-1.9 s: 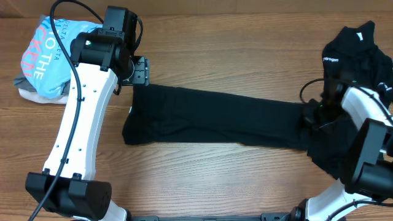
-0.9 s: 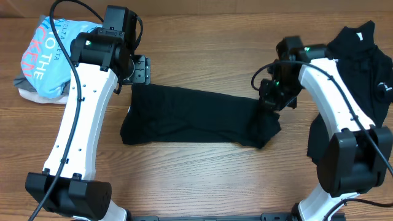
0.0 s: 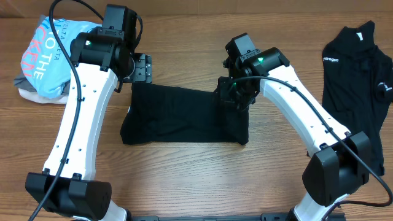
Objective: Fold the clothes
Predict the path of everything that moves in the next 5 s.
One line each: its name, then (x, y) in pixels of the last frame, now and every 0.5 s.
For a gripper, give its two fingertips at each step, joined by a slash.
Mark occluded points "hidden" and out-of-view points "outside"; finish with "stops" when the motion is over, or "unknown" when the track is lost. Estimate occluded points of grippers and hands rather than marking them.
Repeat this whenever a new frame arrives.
black shirt with white tag: (185, 115) (186, 116) (186, 116) (186, 116) (186, 116) (183, 115) (175, 112) (164, 107) (168, 107) (187, 109) (197, 111)
robot's left gripper: (114, 74)/(143, 73) (114, 74)/(143, 73) (121, 91)/(149, 91) (127, 109)/(151, 114) (124, 115)/(149, 121) (145, 117)/(146, 117) (135, 110)/(135, 110) (129, 102)/(130, 102) (132, 94)/(132, 94) (189, 90)/(189, 90) (197, 92)/(197, 92)
robot's right gripper: (222, 102)/(223, 102) (213, 101)/(223, 103) (239, 99)/(263, 103) (244, 96)/(273, 101) (245, 97)/(274, 102) (245, 99)/(274, 103) (251, 101)/(251, 101) (223, 109)/(223, 109) (213, 115)/(213, 115) (234, 92)/(234, 92) (278, 66)/(279, 66)

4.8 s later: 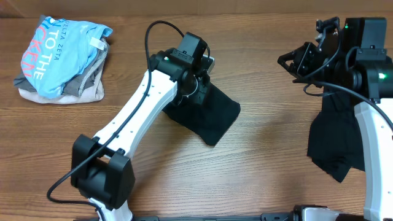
black shirt with white tag: (203, 111) (189, 111) (179, 111) (182, 114) (185, 116) (189, 116) stops
robot's left gripper: (198, 94)/(198, 94) (179, 79)/(180, 79) (139, 92)/(139, 92) (138, 94)/(138, 94) (168, 96)/(168, 96) (178, 97)/(206, 105) (205, 71)/(236, 80) (150, 42)/(186, 43) (137, 48)/(173, 51) (140, 57)/(174, 60) (140, 57)/(174, 60)
robot's right gripper: (278, 61)/(279, 61) (279, 68)/(279, 68) (256, 80)/(256, 80) (207, 110)/(207, 110) (206, 110)/(207, 110) (274, 61)/(275, 62) (281, 66)/(282, 67) (228, 102)/(236, 103) (200, 116)/(213, 117) (191, 116)/(206, 117) (215, 125)/(215, 125)

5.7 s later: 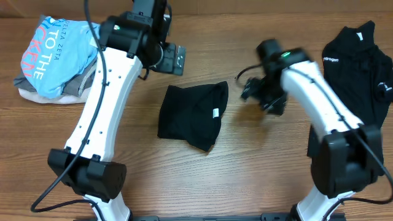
black shirt with white tag: (193, 114) (193, 114) (193, 114) (192, 115) (189, 111) (171, 89) hidden (29, 25) (32, 28) (39, 34) (49, 40)
robot's left gripper: (146, 62)/(179, 65) (217, 100)/(246, 111) (207, 118)/(234, 129) (203, 112)/(225, 123) (204, 118)/(205, 118) (182, 87)/(183, 87) (120, 31)/(121, 31) outside (23, 17)/(25, 18) (42, 39)/(45, 40) (100, 40)/(123, 47)
robot's right gripper: (247, 100)/(270, 110) (299, 78)/(323, 96) (299, 78)/(324, 95) (299, 77)/(324, 95) (299, 76)/(324, 93) (299, 75)/(324, 92) (299, 74)/(324, 92) (299, 78)/(324, 96) stops

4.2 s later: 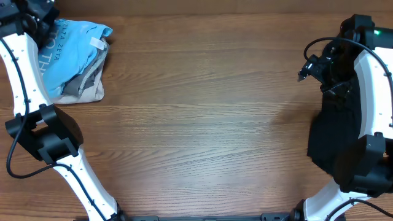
black shirt with white tag: (34, 31) (43, 36) (52, 42) (60, 47) stops
robot's left gripper: (27, 25)/(28, 26) (63, 41)/(83, 47) (96, 24)/(121, 30) (25, 26)/(58, 21) (42, 62)/(69, 54) (20, 33)/(56, 26) (35, 48)/(73, 40) stops
robot's right gripper: (299, 81)/(324, 99) (299, 81)/(324, 98) (299, 79)/(324, 97) (299, 78)/(324, 96) (299, 78)/(324, 96) (309, 60)/(337, 77) (343, 51)/(388, 66) (341, 71)/(386, 80) (343, 58)/(390, 64) (282, 115)/(318, 107) (270, 132)/(301, 125)

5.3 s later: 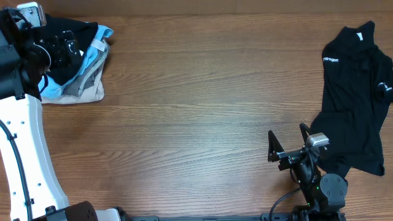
robot's left gripper: (37, 50)/(74, 41) (37, 50)/(74, 41) (37, 50)/(74, 41) (41, 46)/(87, 42) (65, 86)/(114, 92) (102, 118)/(139, 124) (101, 122)/(137, 125) (108, 129)/(141, 131) stops

